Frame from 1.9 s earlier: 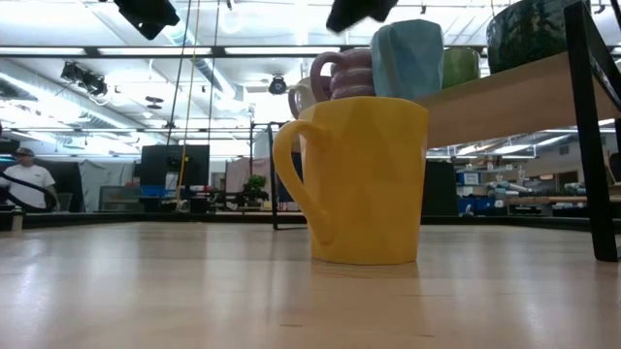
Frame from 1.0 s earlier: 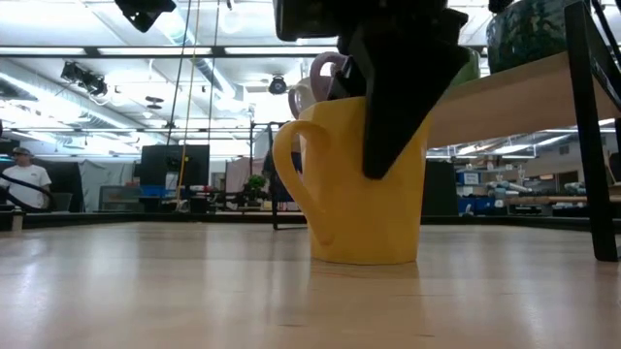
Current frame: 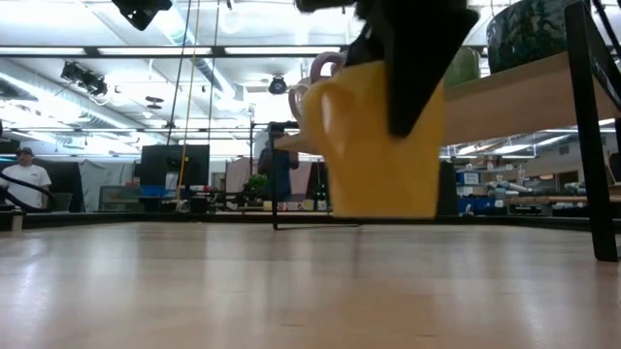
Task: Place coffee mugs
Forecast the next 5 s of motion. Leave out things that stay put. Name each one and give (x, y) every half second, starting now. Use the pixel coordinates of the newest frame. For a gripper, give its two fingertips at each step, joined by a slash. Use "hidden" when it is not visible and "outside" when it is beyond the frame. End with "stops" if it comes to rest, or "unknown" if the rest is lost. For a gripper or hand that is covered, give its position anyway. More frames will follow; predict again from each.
yellow faceted mug: (378, 141) (457, 37) (475, 5) (496, 11) (509, 18) stops
robot's left gripper: (171, 7)/outside (172, 6)/outside (178, 1)/outside outside outside outside (185, 1)/outside (185, 36)/(180, 21) (181, 62)/(178, 47) (184, 80)/(182, 66) (185, 75)/(185, 73)
robot's right gripper: (400, 135)/(397, 138) (481, 12)/(475, 17) outside outside outside/(533, 0) outside outside outside outside outside outside

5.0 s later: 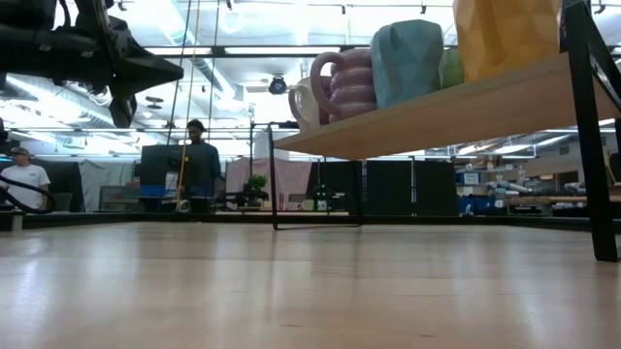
robot's left gripper: (185, 75)/(185, 73) (183, 68)/(183, 68) (178, 104)/(178, 102) (180, 110)/(181, 109) (181, 111)/(181, 110) (182, 106)/(182, 104) stops

